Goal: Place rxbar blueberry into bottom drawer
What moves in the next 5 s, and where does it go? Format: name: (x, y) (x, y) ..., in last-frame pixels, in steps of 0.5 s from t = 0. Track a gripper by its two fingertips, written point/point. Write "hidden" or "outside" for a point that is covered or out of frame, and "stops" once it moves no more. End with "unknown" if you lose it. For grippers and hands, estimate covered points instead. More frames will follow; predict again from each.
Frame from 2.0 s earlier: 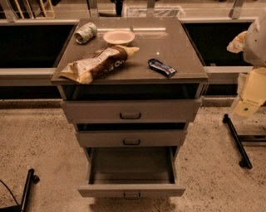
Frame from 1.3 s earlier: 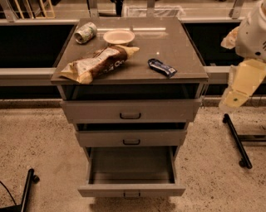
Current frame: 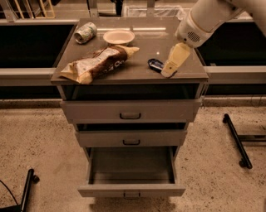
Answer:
dark blue RXBAR snack bar: (162, 68) (162, 68) (162, 68) (162, 68) (161, 69) (160, 70) (158, 72) (157, 68) (154, 60) (152, 62) (149, 71)
robot gripper with yellow fingers: (165, 75)/(166, 65) (161, 75)/(162, 65) (155, 76)/(158, 65) (154, 79)/(157, 66) (154, 79)/(157, 67) (155, 77)/(158, 68) (156, 76)/(159, 69) (155, 71)/(158, 63) (153, 65)/(155, 53) (151, 67)/(153, 55) (148, 76)/(149, 63)

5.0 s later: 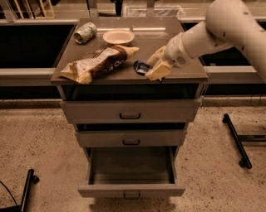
dark blue RXBAR snack bar: (149, 71) (148, 95) (149, 115) (148, 124) (147, 130) (149, 160) (148, 178) (147, 175) (146, 171) (145, 169) (143, 171)
robot gripper with yellow fingers: (148, 76)/(149, 63) (146, 102)/(148, 89) (147, 122)/(148, 109) (147, 131)/(147, 118) (146, 137)/(146, 124) (149, 167)/(148, 153) (149, 184)/(148, 171) (148, 182)/(147, 169) (146, 177)/(147, 166) (143, 175)/(146, 163) (141, 176)/(146, 159)

